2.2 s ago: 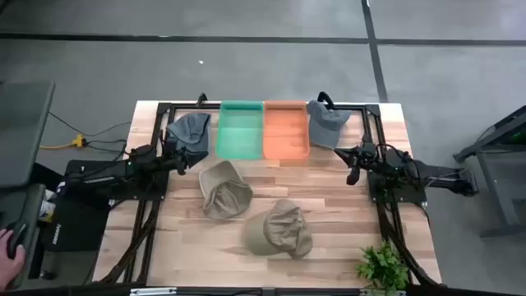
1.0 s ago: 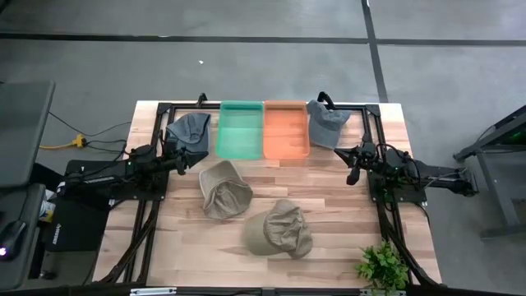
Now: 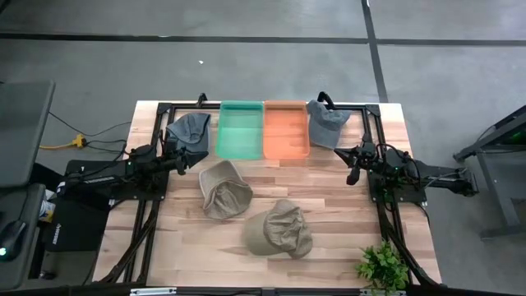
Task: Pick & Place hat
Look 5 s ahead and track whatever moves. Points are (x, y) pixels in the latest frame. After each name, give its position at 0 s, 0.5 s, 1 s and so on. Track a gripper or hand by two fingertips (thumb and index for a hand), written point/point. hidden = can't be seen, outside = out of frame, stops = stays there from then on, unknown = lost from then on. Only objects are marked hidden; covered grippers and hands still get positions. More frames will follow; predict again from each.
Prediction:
human hand: outside outside outside outside outside outside outside (194, 294)/(186, 291) (193, 293)/(187, 285) (194, 291)/(188, 278) (194, 289)/(186, 275)
robot's left gripper: (208, 155)/(208, 155) (208, 156)/(208, 156) (208, 159)/(208, 159) (201, 140)/(203, 145) (200, 129)/(207, 137) (202, 135)/(214, 140) (199, 137)/(211, 138) (202, 129)/(213, 128) (202, 125)/(213, 124) stops

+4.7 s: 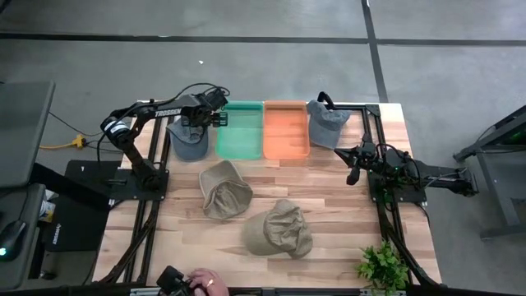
blue denim cap: (188, 136) (188, 136) (188, 136) (186, 136) (184, 135) (182, 134) (181, 128) (184, 120) (190, 116) (199, 114) (208, 111)
human hand: (196, 290)/(188, 275) (193, 289)/(184, 275) (192, 289)/(183, 276) (191, 289)/(182, 276) (187, 290)/(178, 279) (173, 294)/(165, 286) (167, 294)/(158, 292) outside outside outside outside
robot's left gripper: (202, 122)/(213, 122) (201, 124)/(212, 125) (203, 125)/(212, 126) (207, 126)/(207, 126) (205, 125)/(205, 125) (201, 122)/(201, 122) (199, 113)/(199, 113) (199, 101)/(199, 101) (200, 99)/(200, 99) (205, 94)/(205, 94) (224, 89)/(224, 89)

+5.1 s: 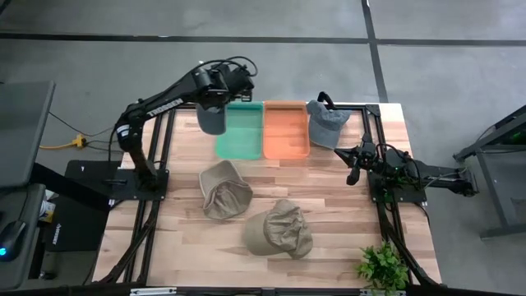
blue denim cap: (211, 110) (222, 112) (226, 114) (227, 116) (229, 118) (233, 123) (235, 128) (234, 128) (235, 128) stops
robot's left gripper: (228, 89)/(228, 89) (238, 92)/(238, 92) (243, 97)/(243, 97) (244, 100)/(244, 100) (245, 99)/(245, 99) (251, 108)/(251, 108) (253, 113)/(253, 113) (251, 110)/(251, 110) (249, 114)/(249, 114) (246, 113)/(254, 114) (245, 109)/(258, 110)

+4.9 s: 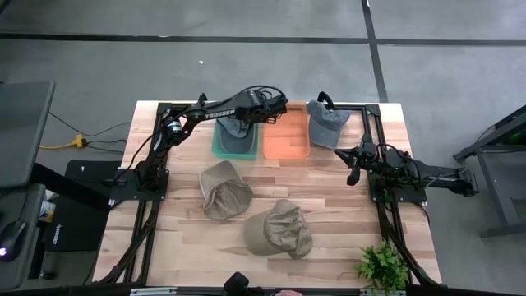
robot's left gripper: (244, 111)/(256, 113) (253, 105)/(266, 108) (254, 113)/(267, 118) (238, 126)/(251, 130) (205, 156)/(217, 154) (196, 185)/(206, 180) (197, 198)/(208, 195) (205, 207)/(216, 206) (208, 196)/(220, 195) (208, 191)/(220, 191) (207, 192)/(216, 192)

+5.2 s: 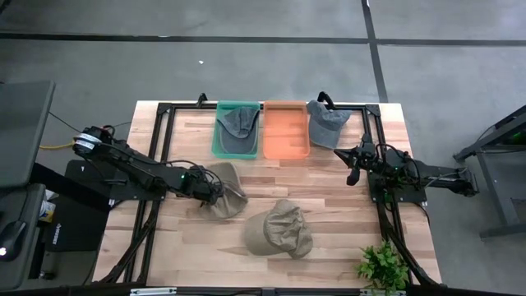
khaki cap: (223, 192) (224, 192) (229, 184) (242, 170) (257, 147) (273, 129) (277, 116) (273, 107) (271, 106) stops
robot's left gripper: (209, 192)/(210, 192) (212, 191)/(212, 191) (218, 185)/(218, 185) (232, 174)/(232, 174) (248, 151)/(248, 151) (266, 135)/(266, 135) (268, 121)/(268, 121) (264, 112)/(264, 112) (261, 112)/(261, 112) (265, 114)/(265, 114) (267, 109)/(267, 109)
robot's right gripper: (334, 151)/(334, 151) (334, 151)/(334, 151) (334, 151)/(334, 151) (334, 151)/(334, 151) (334, 151)/(334, 151) (334, 152)/(334, 151) (331, 143)/(329, 144) (314, 139)/(312, 141) (282, 135)/(284, 137) (273, 129)/(276, 132) (274, 133)/(277, 137)

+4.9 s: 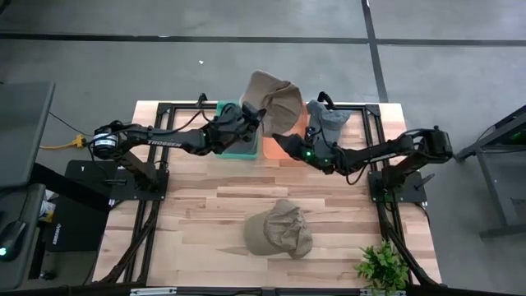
khaki cap: (272, 103) (275, 104) (276, 105) (277, 106) (277, 107) (277, 108) (275, 110) (279, 115) (279, 119) (289, 118) (285, 129)
robot's left gripper: (266, 109)/(266, 109) (268, 111)/(268, 110) (269, 111)/(269, 111) (269, 112)/(269, 112) (271, 114)/(271, 114) (272, 117)/(273, 117) (264, 120)/(271, 117) (238, 123)/(247, 120) (230, 126)/(240, 124) (233, 129)/(242, 126) (234, 131)/(243, 128)
robot's right gripper: (272, 135)/(275, 139) (277, 124)/(280, 128) (279, 117)/(281, 122) (275, 114)/(279, 118) (274, 115)/(275, 116) (273, 117)/(273, 117) (273, 119)/(273, 119) (272, 120)/(272, 120) (277, 126)/(277, 126) (295, 122)/(295, 122) (290, 135)/(290, 135)

